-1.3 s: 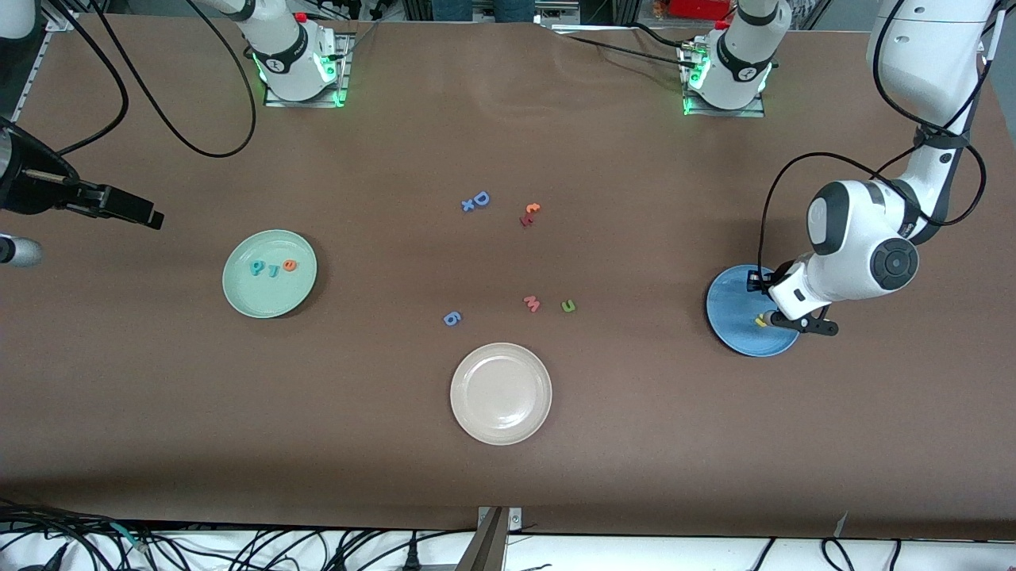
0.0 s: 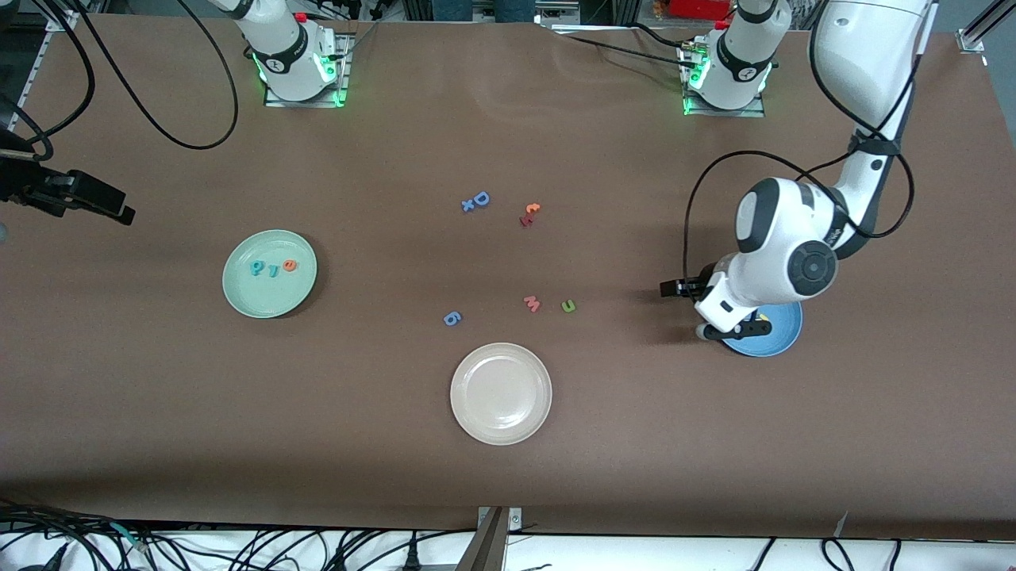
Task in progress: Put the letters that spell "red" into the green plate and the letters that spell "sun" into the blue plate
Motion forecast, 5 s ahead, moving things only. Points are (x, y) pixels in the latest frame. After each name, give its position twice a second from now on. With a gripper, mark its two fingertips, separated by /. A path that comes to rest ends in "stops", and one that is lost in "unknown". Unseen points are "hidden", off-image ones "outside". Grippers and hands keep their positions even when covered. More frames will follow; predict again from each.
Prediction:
robot's left gripper: (665, 291)/(706, 288) (617, 298)/(656, 287) (593, 306)/(632, 294) (562, 304)/(599, 290) (559, 305)/(596, 292) (553, 305)/(590, 292) (553, 308)/(587, 296) (561, 306)/(577, 300) (557, 309)/(573, 302) stops
robot's right gripper: (69, 212)/(130, 219) (81, 214)/(141, 222) (83, 219)/(141, 227) (90, 220)/(148, 227) (107, 223)/(166, 229) stops

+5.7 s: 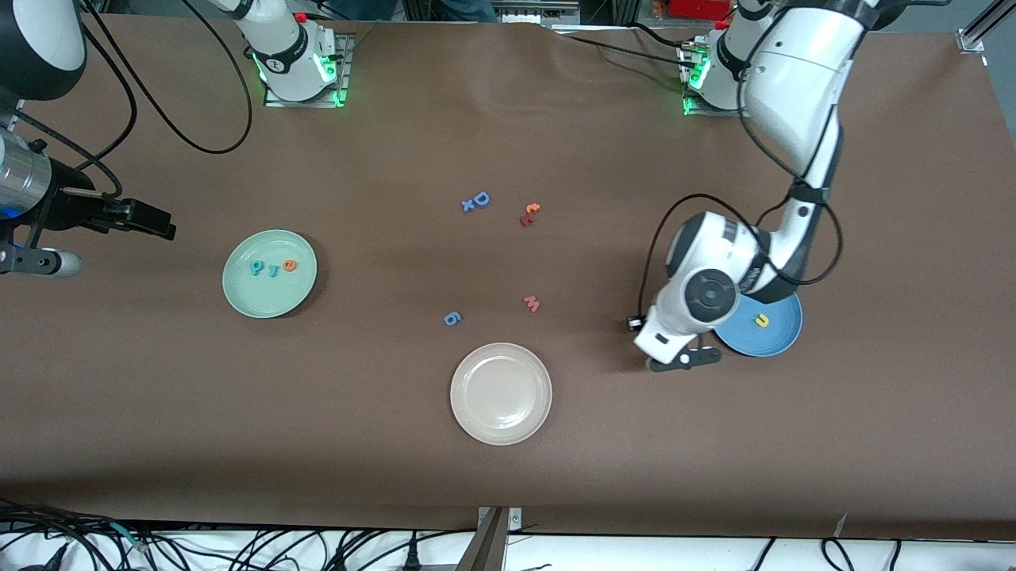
robot's left gripper: (646, 324)/(657, 322) (723, 330)/(735, 330) (752, 314)/(764, 315) (746, 312)/(785, 315) (740, 314)/(783, 318) (763, 313)/(810, 316) (774, 285)/(824, 284) (791, 242)/(845, 240) (819, 204)/(877, 201) (842, 174)/(907, 172) (834, 180)/(897, 179)

